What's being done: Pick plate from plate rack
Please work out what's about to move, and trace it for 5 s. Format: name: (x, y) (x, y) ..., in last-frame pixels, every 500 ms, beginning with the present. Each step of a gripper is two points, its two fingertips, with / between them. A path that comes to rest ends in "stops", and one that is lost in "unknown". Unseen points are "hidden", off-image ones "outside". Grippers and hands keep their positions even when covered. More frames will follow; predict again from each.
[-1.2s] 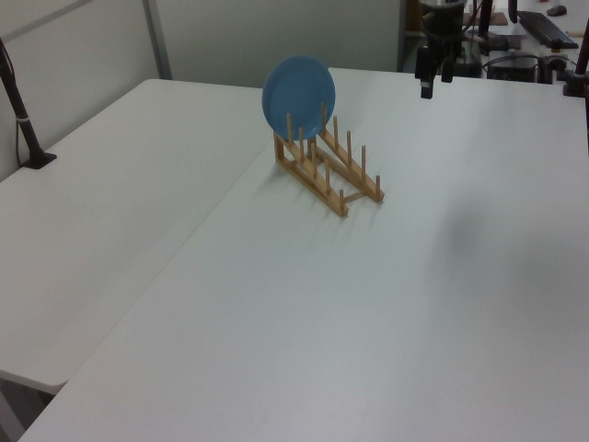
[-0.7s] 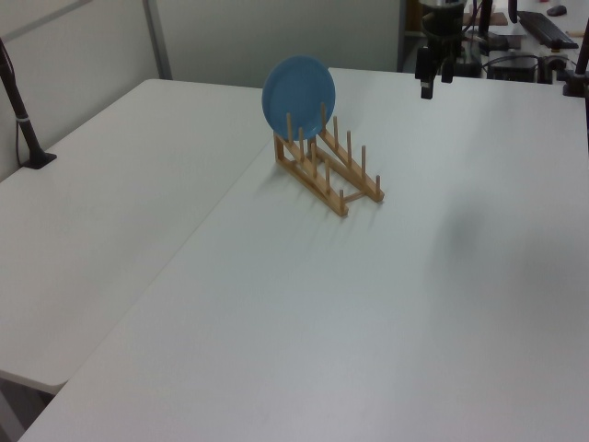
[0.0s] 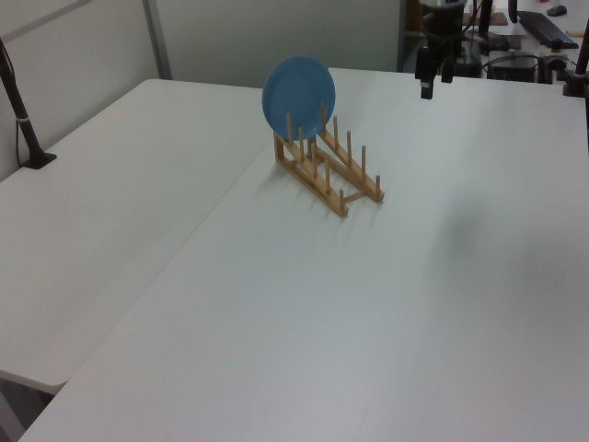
blue plate: (298, 98) (298, 98) (298, 98) (298, 98) (298, 98) (298, 98) (293, 92) (288, 57) (293, 54) (341, 129) (404, 183)
wooden plate rack: (324, 162) (324, 162) (324, 162) (324, 162) (324, 162) (324, 162) (311, 161) (304, 161) stops
gripper: (446, 83)/(427, 98) (425, 83)/(407, 98) (385, 59)/(369, 73) (346, 42)/(333, 56) (332, 46)/(322, 59) (321, 66)/(313, 78) (315, 69)/(314, 71) (316, 39)/(315, 41) (322, 18)/(320, 18) (365, 126)/(364, 126) (431, 168)/(430, 168)

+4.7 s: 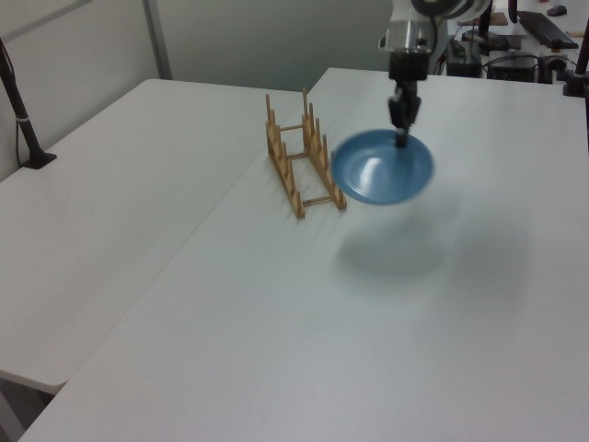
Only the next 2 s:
blue plate: (382, 167) (425, 199) (432, 198) stops
gripper: (401, 147)/(400, 147) (440, 177)/(439, 178) (442, 180)/(441, 184) (443, 154)/(435, 170) (454, 91)/(441, 112)

